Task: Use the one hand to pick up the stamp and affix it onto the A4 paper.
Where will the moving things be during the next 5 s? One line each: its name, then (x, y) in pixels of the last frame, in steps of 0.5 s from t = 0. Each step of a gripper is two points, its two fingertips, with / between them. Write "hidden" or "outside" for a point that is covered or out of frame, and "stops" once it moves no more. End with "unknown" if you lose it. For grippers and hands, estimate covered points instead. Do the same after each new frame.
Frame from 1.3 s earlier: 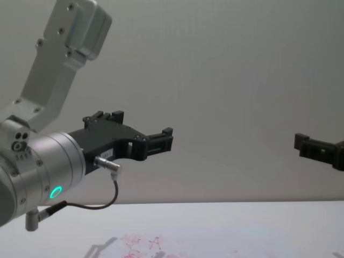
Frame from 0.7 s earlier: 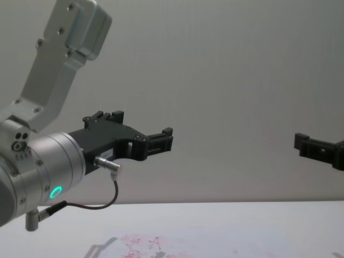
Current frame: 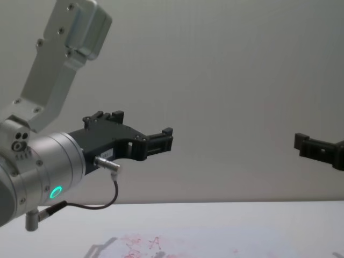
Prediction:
wooden stamp: hidden hidden hidden hidden hidden hidden hidden hidden hidden (292, 217) (253, 238)
right gripper: (299, 141)/(343, 127) outside outside outside outside outside outside outside outside (290, 222)/(307, 217) (250, 244)/(266, 239)

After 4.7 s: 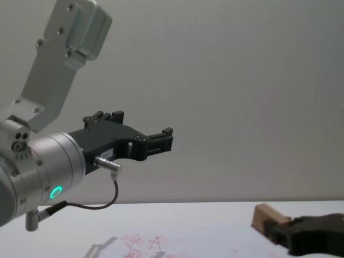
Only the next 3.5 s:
wooden stamp: (270, 222) (241, 249) (240, 255) (268, 225) (296, 194) hidden hidden hidden
right gripper: (268, 227)/(284, 222) (239, 256)/(255, 251) (239, 257)/(255, 257) (266, 228)/(282, 226) (293, 198)/(310, 195) outside outside outside

